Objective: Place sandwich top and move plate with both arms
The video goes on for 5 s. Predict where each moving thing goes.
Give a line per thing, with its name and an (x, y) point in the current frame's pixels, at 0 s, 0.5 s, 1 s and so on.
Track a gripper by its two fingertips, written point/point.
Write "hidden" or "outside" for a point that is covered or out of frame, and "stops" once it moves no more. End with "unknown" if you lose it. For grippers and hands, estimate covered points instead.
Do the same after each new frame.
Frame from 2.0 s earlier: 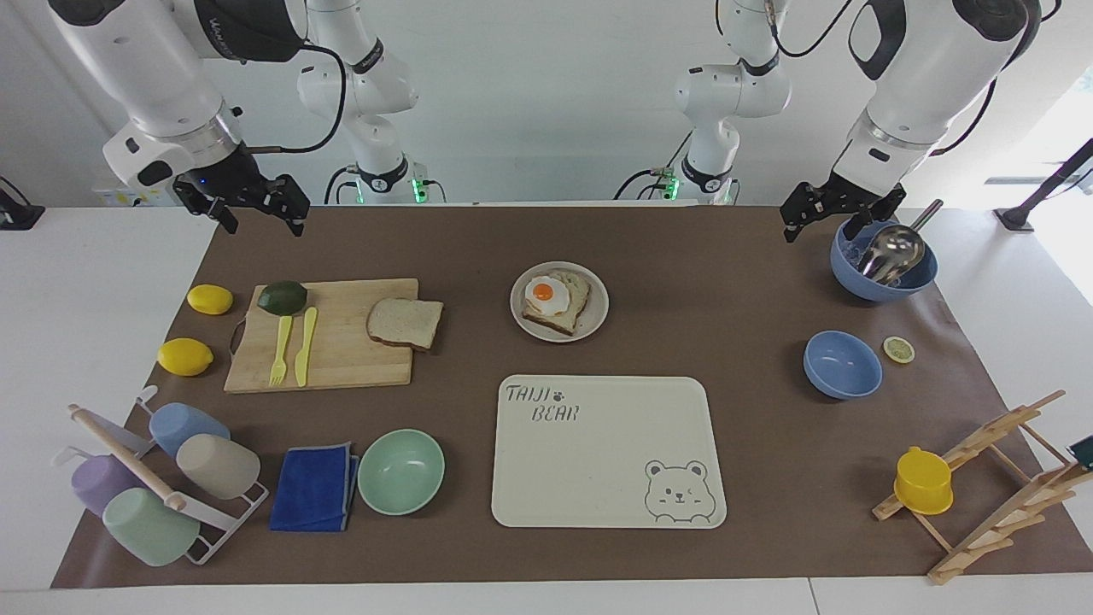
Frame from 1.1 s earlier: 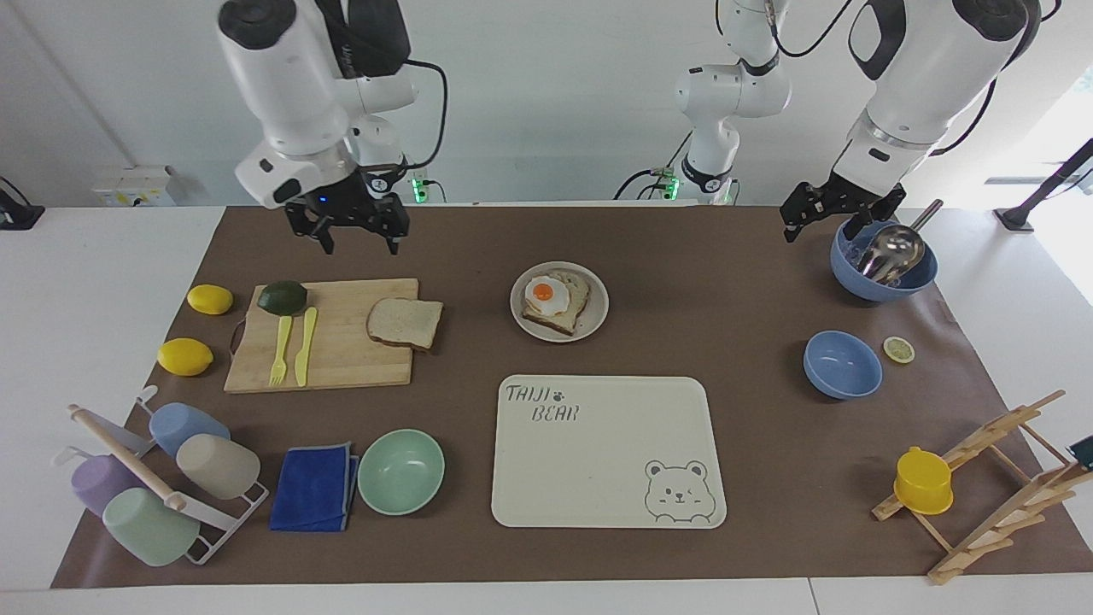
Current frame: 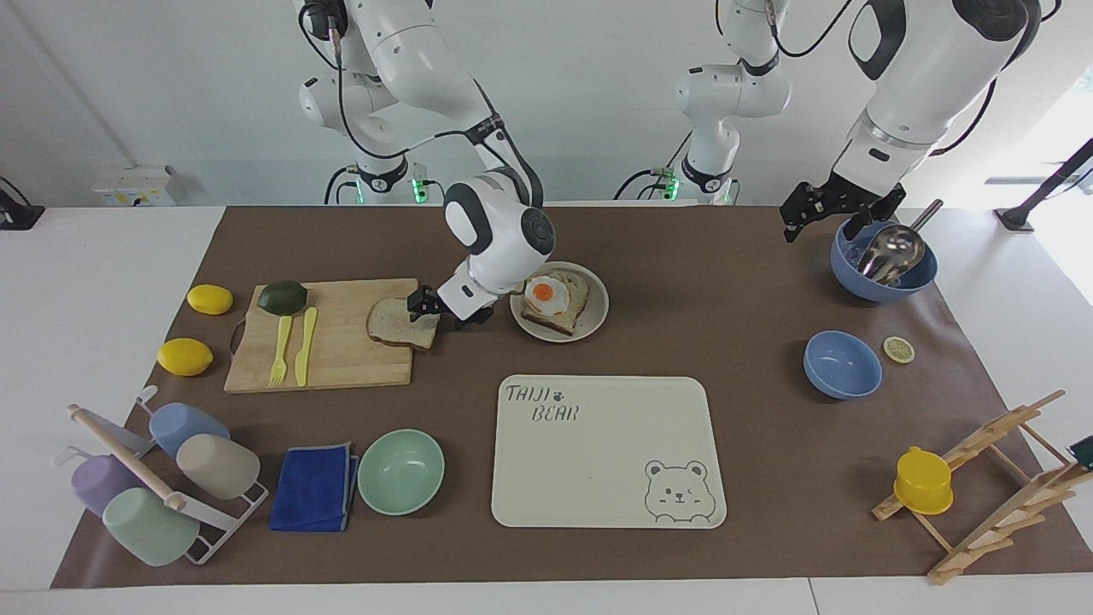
plain bread slice: (405, 323) (403, 323) (390, 325) (398, 321) (473, 302) (553, 297) (560, 299) stops
robot's left gripper: (792, 238)/(847, 235) (792, 238)/(847, 235) (792, 238)/(847, 235) (792, 238)/(847, 235) (792, 238)/(847, 235) (792, 238)/(847, 235) (792, 238)/(847, 235) (789, 239)/(844, 235) (690, 254)/(737, 253) (618, 282)/(658, 283) (604, 294)/(637, 294)
robot's right gripper: (414, 319)/(455, 327) (404, 314)/(443, 323) (406, 319)/(428, 324) (411, 316)/(417, 317) (495, 285)/(499, 286) (571, 282)/(575, 282) (576, 279)/(601, 278) (464, 265)/(519, 270) (297, 234)/(357, 237) (266, 229)/(325, 231) (223, 231)/(282, 234)

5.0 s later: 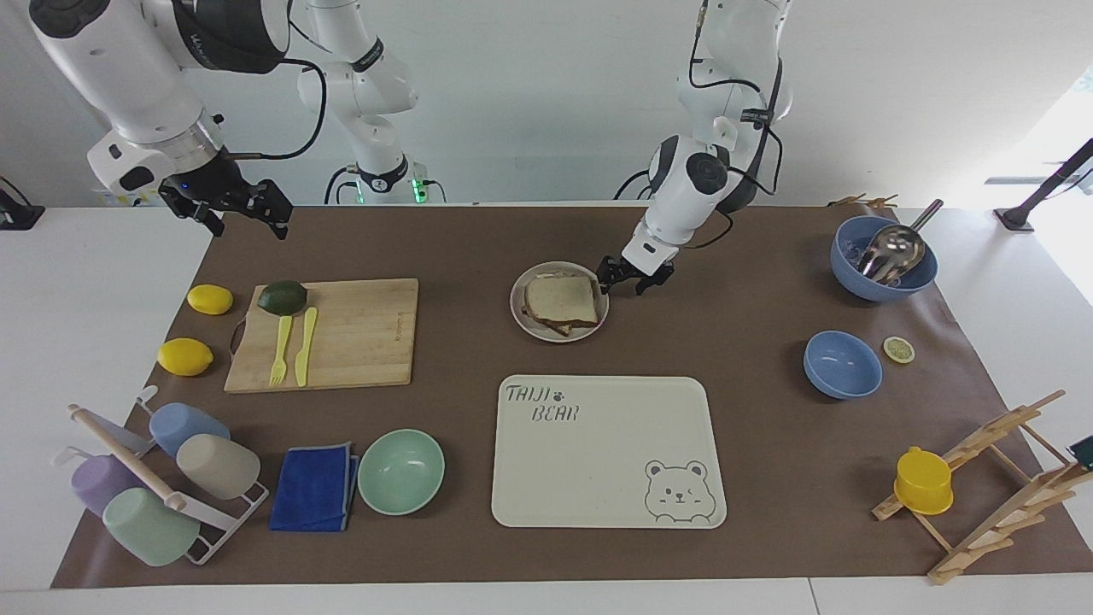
plain bread slice: (562, 299) (562, 299) (562, 299) (562, 299) (586, 314) (626, 377) (639, 453) stops
round beige plate: (558, 301) (558, 301) (558, 301) (558, 301) (583, 314) (622, 377) (633, 451) stops
bread slice with fried egg: (555, 301) (555, 301) (555, 301) (555, 301) (580, 316) (619, 378) (630, 453) stops
robot's left gripper: (603, 295)/(636, 295) (598, 297)/(625, 297) (596, 299)/(614, 299) (599, 299)/(601, 299) (627, 304)/(629, 304) (674, 362)/(676, 362) (683, 433)/(685, 433) (679, 435)/(686, 433) (711, 418)/(748, 408) (790, 318)/(839, 310) (795, 250)/(846, 246)

